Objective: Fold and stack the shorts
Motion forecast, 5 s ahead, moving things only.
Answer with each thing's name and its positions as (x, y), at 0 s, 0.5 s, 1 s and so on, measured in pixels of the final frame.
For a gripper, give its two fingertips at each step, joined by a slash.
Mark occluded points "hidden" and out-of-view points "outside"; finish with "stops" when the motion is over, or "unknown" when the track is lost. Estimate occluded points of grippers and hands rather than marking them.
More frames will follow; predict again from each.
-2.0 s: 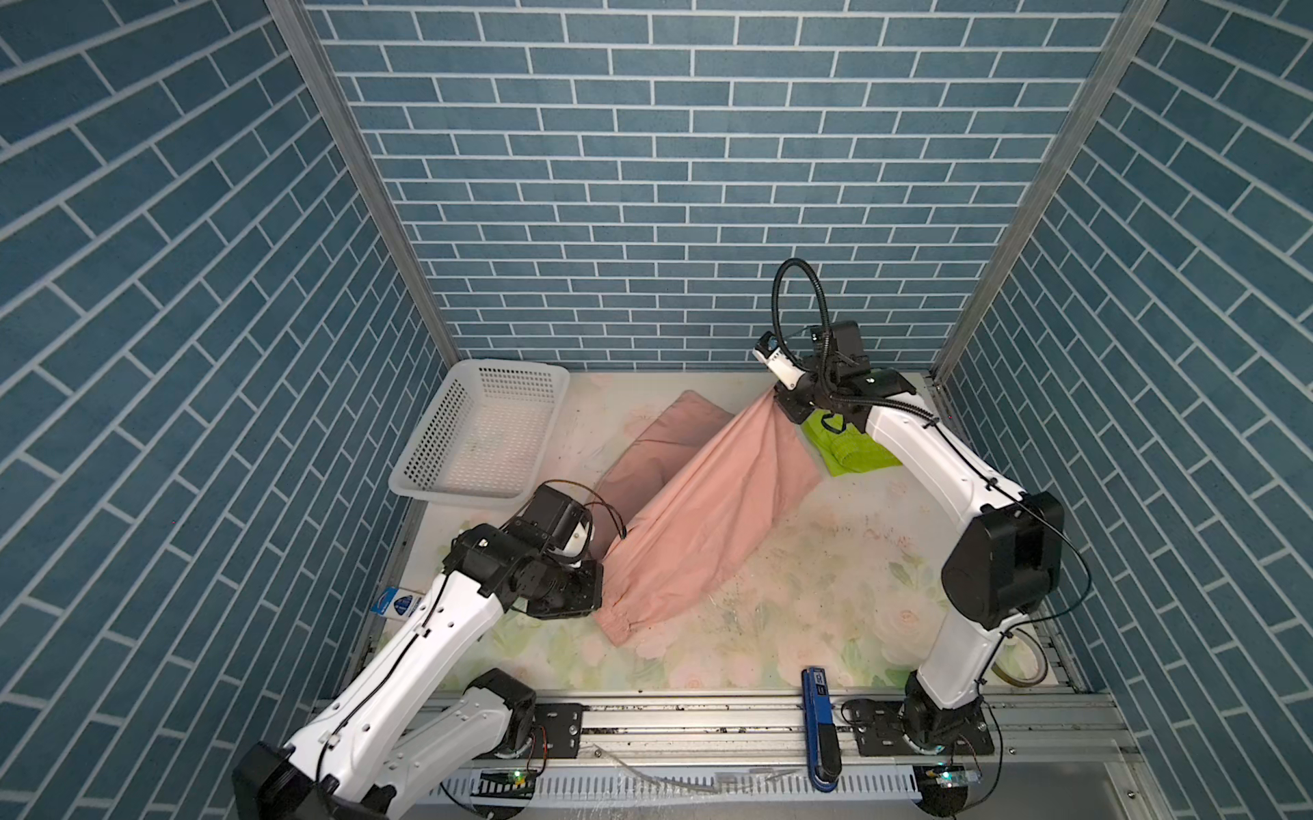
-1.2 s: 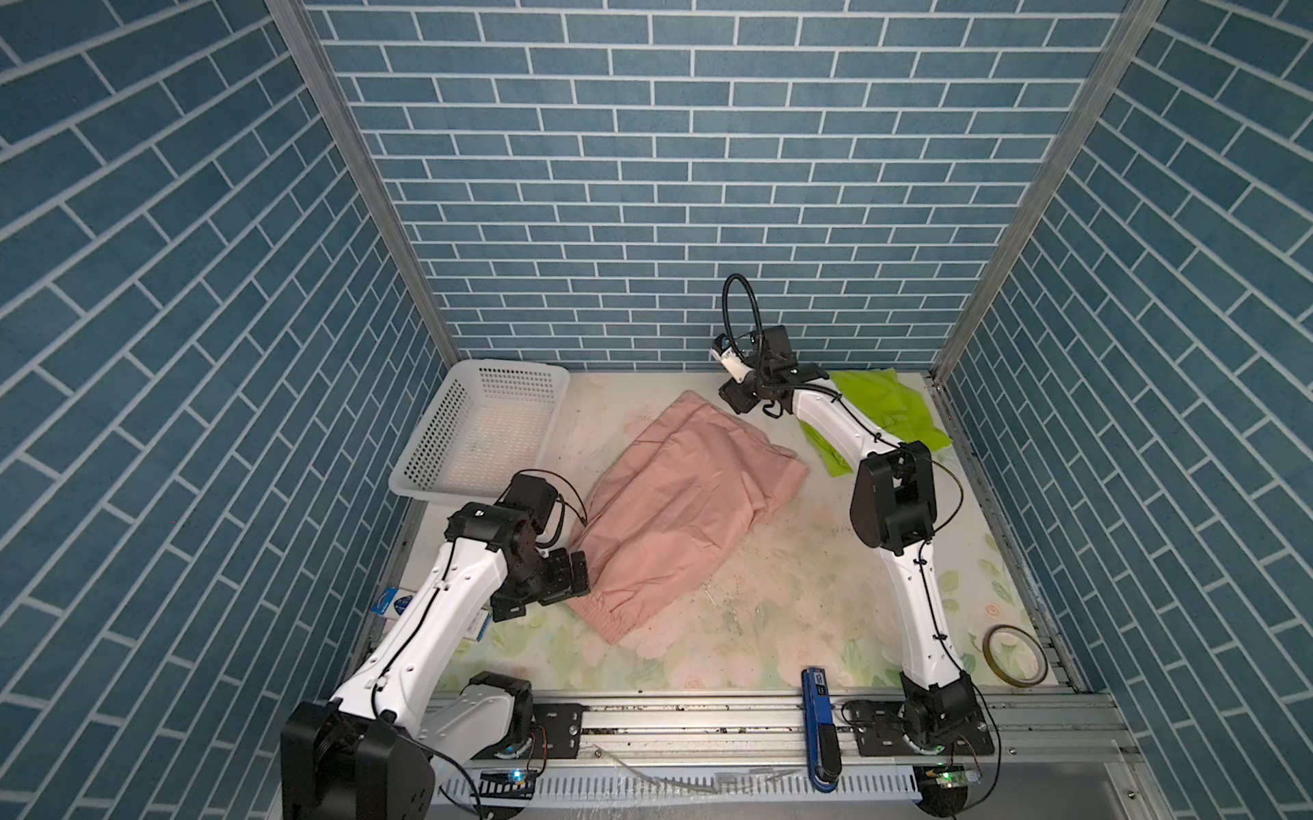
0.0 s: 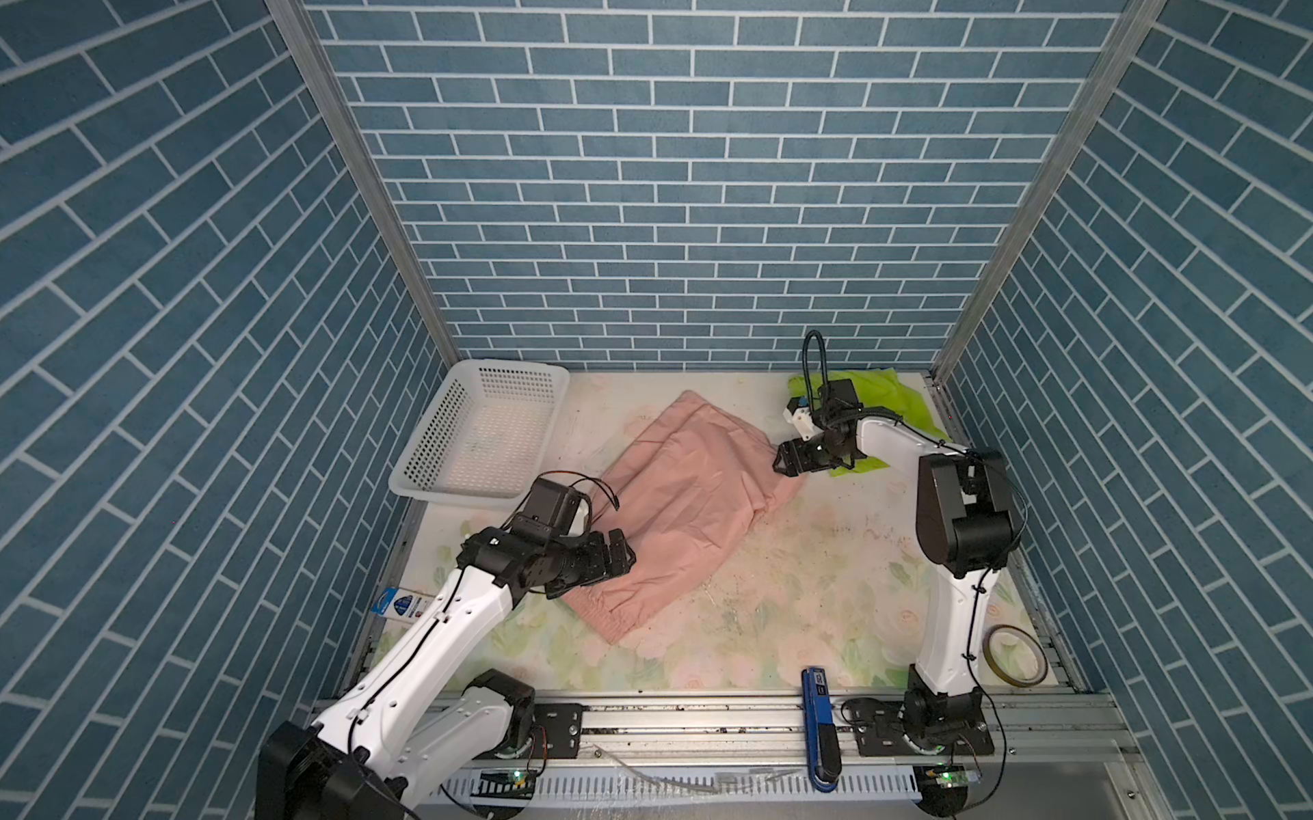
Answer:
pink shorts: (679, 510) (681, 512) (691, 518) (695, 520) (695, 521) (695, 521) (695, 520) (693, 519) (693, 519) (693, 519) (716, 553)
robot's left gripper: (586, 576)/(635, 559) (577, 558)/(629, 546) (590, 537)/(641, 531) (582, 553)/(632, 540) (580, 561)/(630, 547) (578, 562)/(628, 547) (578, 563)/(628, 549) (580, 570)/(629, 556) (581, 568)/(630, 553) (573, 560)/(624, 547) (577, 551)/(628, 542)
robot's right gripper: (774, 467)/(801, 462) (798, 496)/(798, 496) (822, 491)/(823, 491) (790, 439)/(816, 437) (744, 439)/(767, 435) (754, 432)/(754, 432) (754, 419)/(754, 419) (751, 417)/(774, 411) (789, 464)/(818, 462) (801, 485)/(803, 485) (837, 568)/(856, 573)

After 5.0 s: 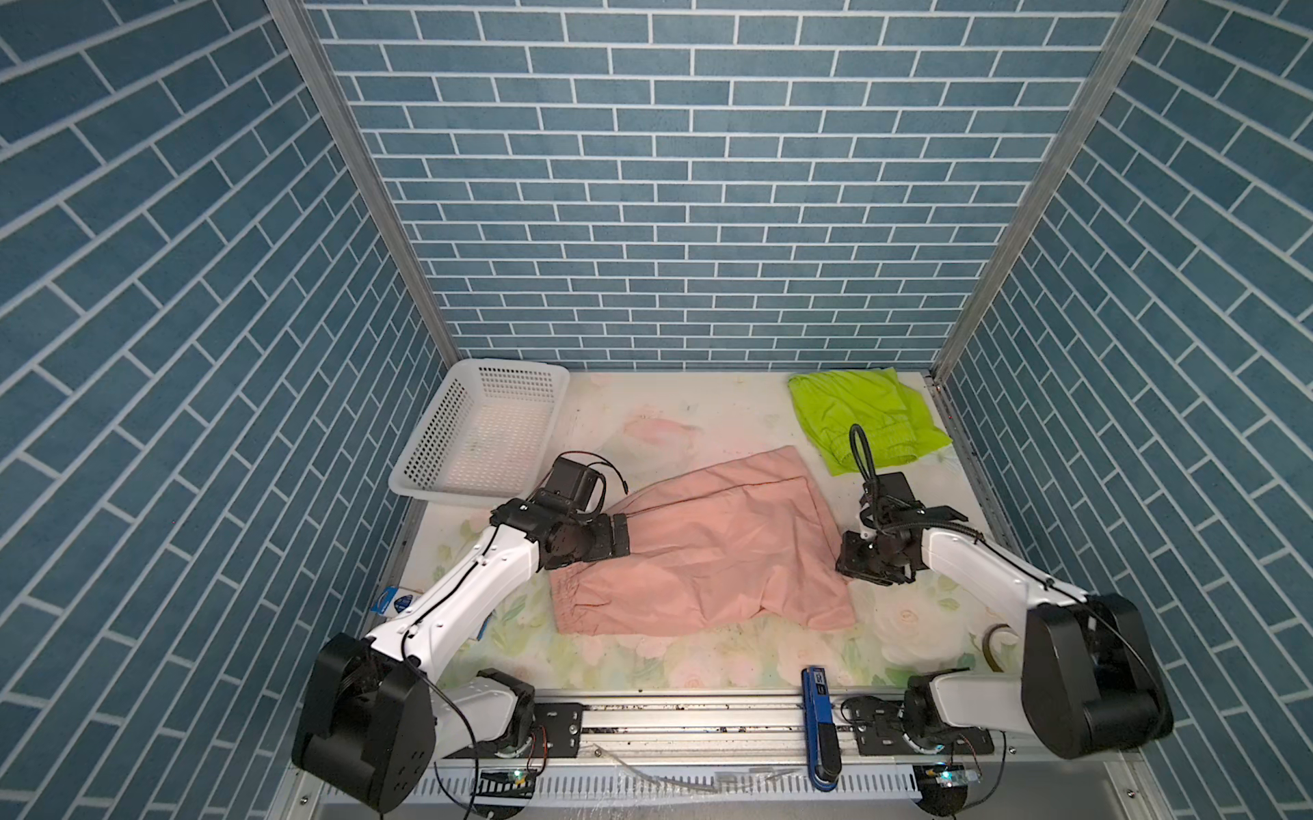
robot's right gripper: (837, 568)/(856, 573) (819, 493)/(837, 496) (795, 488)/(809, 490) (801, 493)/(801, 493) (803, 480)/(813, 480) (797, 497)/(813, 497) (801, 502)/(801, 502) (810, 488)/(810, 488) (794, 500)/(814, 498) (798, 505)/(807, 504) (806, 499)/(806, 499)

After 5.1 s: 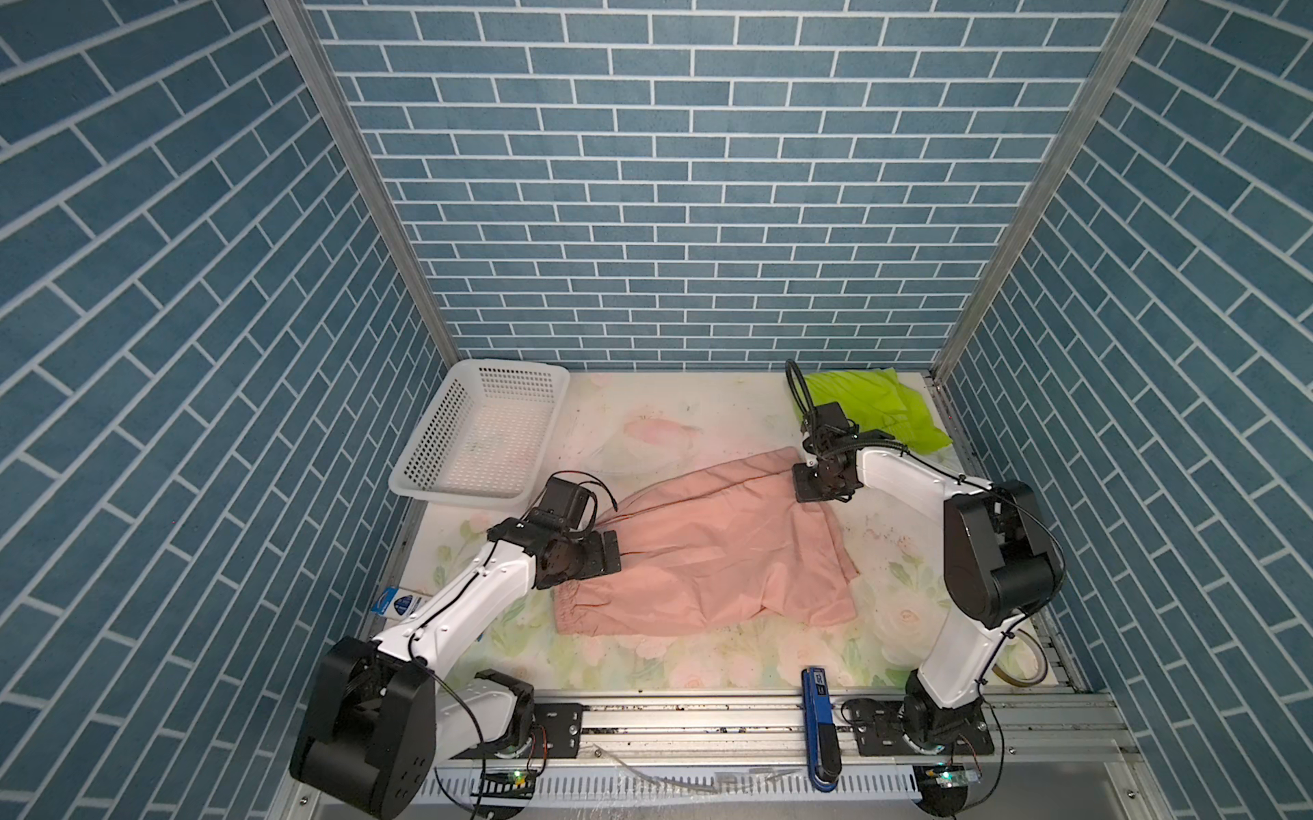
robot's left gripper: (567, 570)/(618, 559) (564, 581)/(614, 569) (564, 579)/(614, 565) (574, 574)/(624, 557) (575, 552)/(626, 537) (601, 585)/(648, 572) (595, 554)/(646, 545) (534, 516)/(590, 503) (527, 522)/(584, 510) (472, 516)/(526, 488) (457, 524)/(505, 491)
robot's right gripper: (806, 492)/(806, 492) (801, 441)/(802, 441) (801, 472)/(827, 467) (827, 543)/(857, 544) (843, 539)/(843, 539) (865, 556)/(865, 556) (835, 521)/(858, 522) (774, 550)/(797, 548) (820, 541)/(842, 547) (689, 557)/(709, 530) (591, 635)/(595, 590)

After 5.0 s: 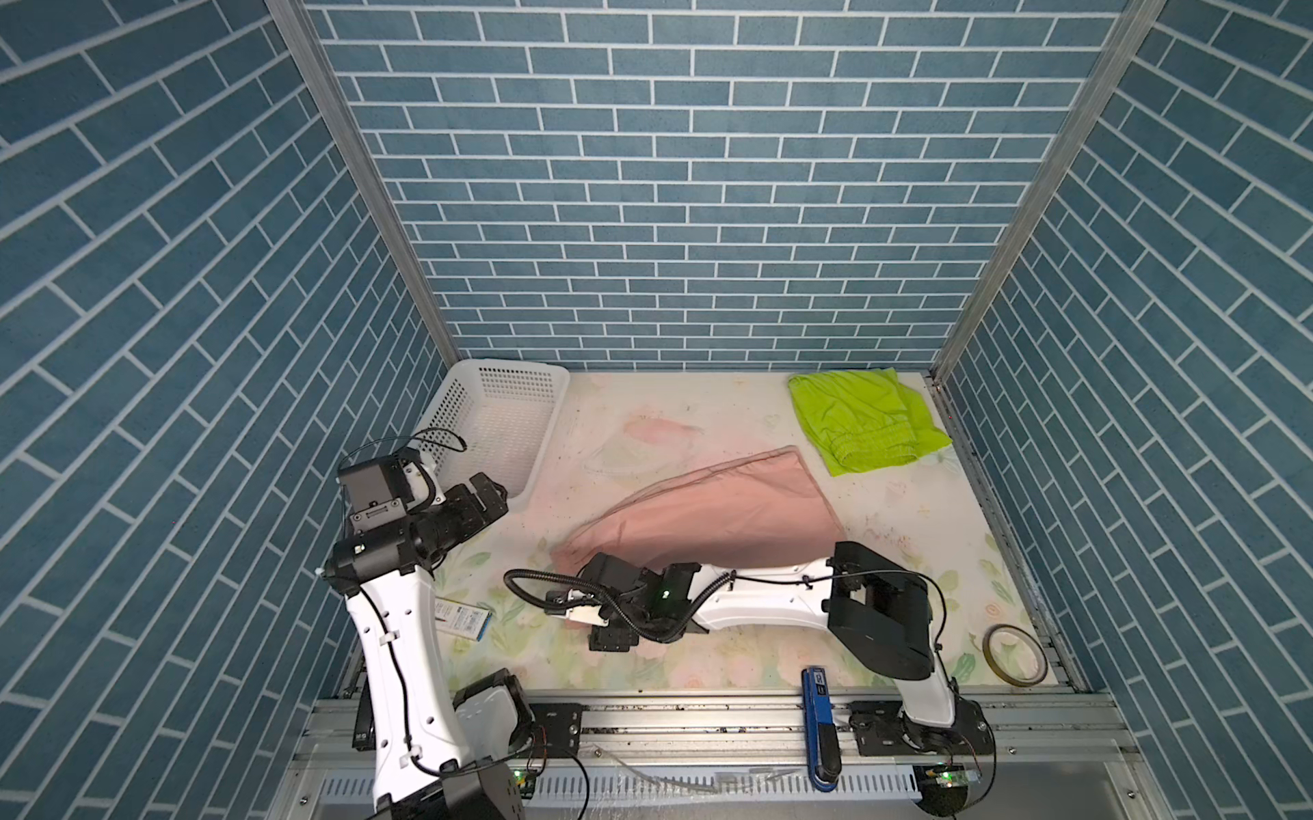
pink shorts: (714, 547) (714, 547) (717, 544) (724, 535) (721, 535) (707, 538) (671, 547) (625, 563) (624, 567) (640, 571) (647, 571)
robot's left gripper: (457, 524)/(505, 491) (457, 527)/(503, 493) (464, 538)/(509, 502) (509, 562)/(539, 521) (554, 572)/(576, 530) (582, 541)/(584, 538) (540, 521)/(543, 518) (507, 495)/(510, 493) (536, 501)/(540, 499) (583, 503)/(587, 502) (639, 514)/(643, 513)
robot's right gripper: (591, 635)/(595, 590) (579, 631)/(580, 588) (581, 600)/(581, 598) (588, 574)/(588, 573) (579, 569)/(580, 568) (573, 580)/(577, 569) (647, 553)/(664, 522) (600, 610)/(601, 610) (628, 616)/(629, 613) (725, 634)/(725, 633) (724, 629)/(724, 629)

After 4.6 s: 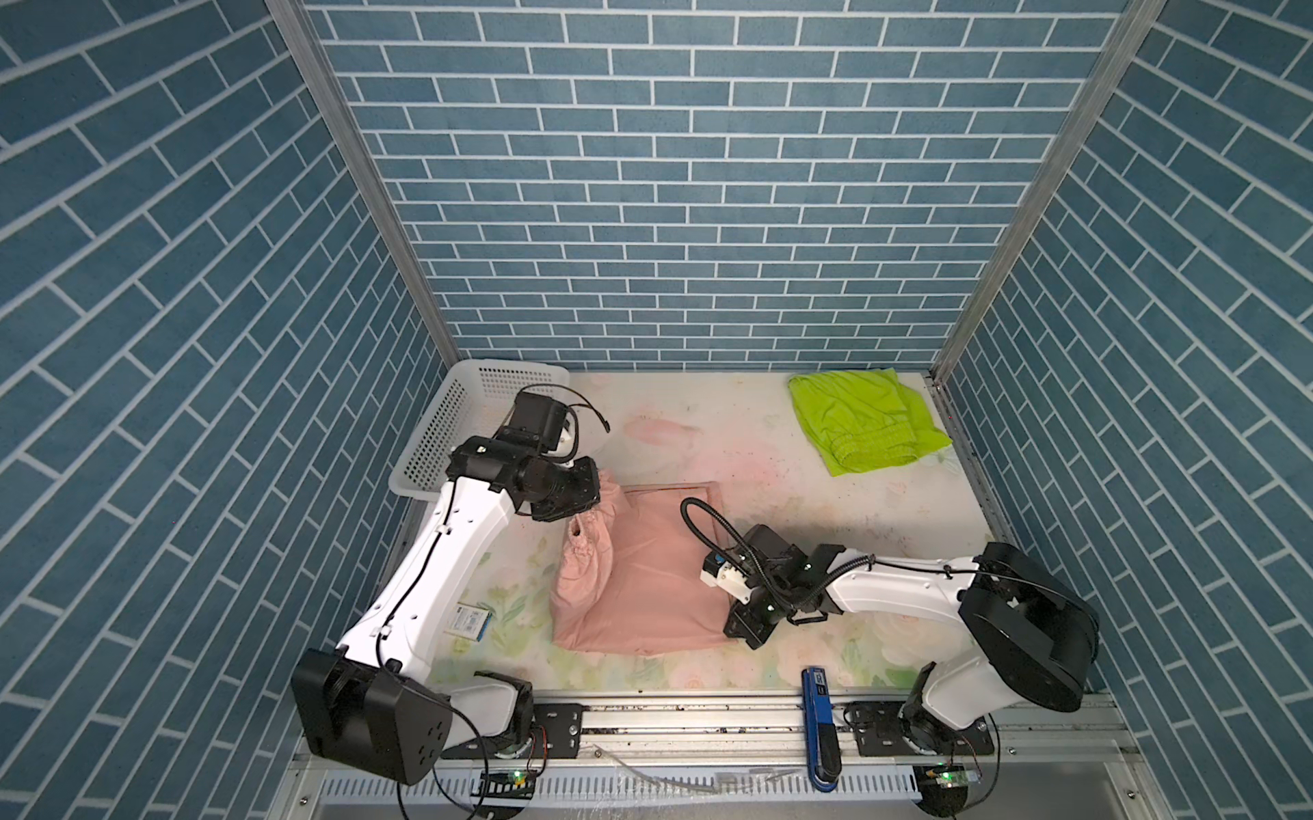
lime green shorts: (866, 418) (866, 418) (866, 418) (866, 418) (866, 418) (866, 418) (863, 422) (862, 447) (862, 508) (862, 533) (862, 533)
robot's left gripper: (595, 500)/(599, 499) (651, 520)/(657, 518) (672, 500)/(724, 497) (580, 523)/(631, 511) (628, 529)/(671, 523) (634, 515)/(677, 510) (579, 535)/(628, 527) (567, 552)/(617, 542) (567, 555)/(617, 545) (558, 564)/(604, 547) (557, 581)/(600, 559)
robot's right gripper: (727, 633)/(727, 633) (723, 629)/(723, 629) (735, 609)/(742, 599) (689, 589)/(691, 586) (705, 579)/(712, 573) (830, 423)/(840, 424) (851, 426)/(851, 426) (851, 461)/(852, 461) (851, 543)/(851, 543) (813, 515)/(836, 517) (721, 562)/(744, 558)

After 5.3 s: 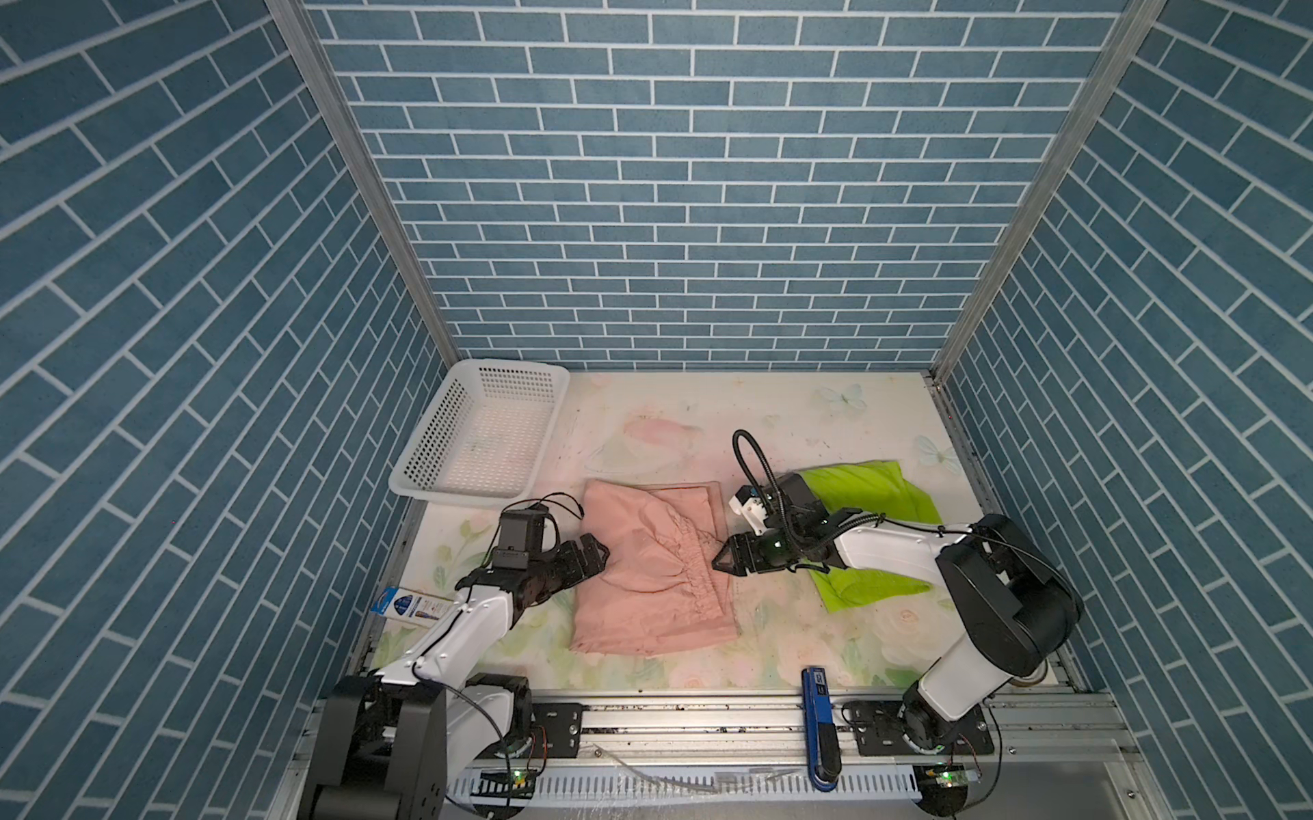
pink shorts: (652, 570) (652, 570) (656, 568) (690, 546) (783, 520) (852, 507) (879, 512) (872, 508) stops
robot's left gripper: (568, 574)/(608, 553) (583, 563)/(617, 544) (600, 567)/(609, 562) (638, 528)/(640, 528) (734, 507)/(737, 507) (807, 507)/(809, 507) (819, 516)/(831, 515) (766, 504)/(812, 499) (786, 566)/(832, 580) (815, 584)/(855, 601) (831, 580)/(856, 591)
robot's right gripper: (713, 566)/(737, 564) (695, 562)/(717, 559) (698, 566)/(699, 566) (714, 519)/(715, 519) (807, 481)/(809, 482) (876, 469)/(879, 469) (895, 469)/(903, 472) (901, 444)/(932, 454) (877, 502)/(910, 514) (907, 505)/(940, 523) (928, 531)/(954, 558)

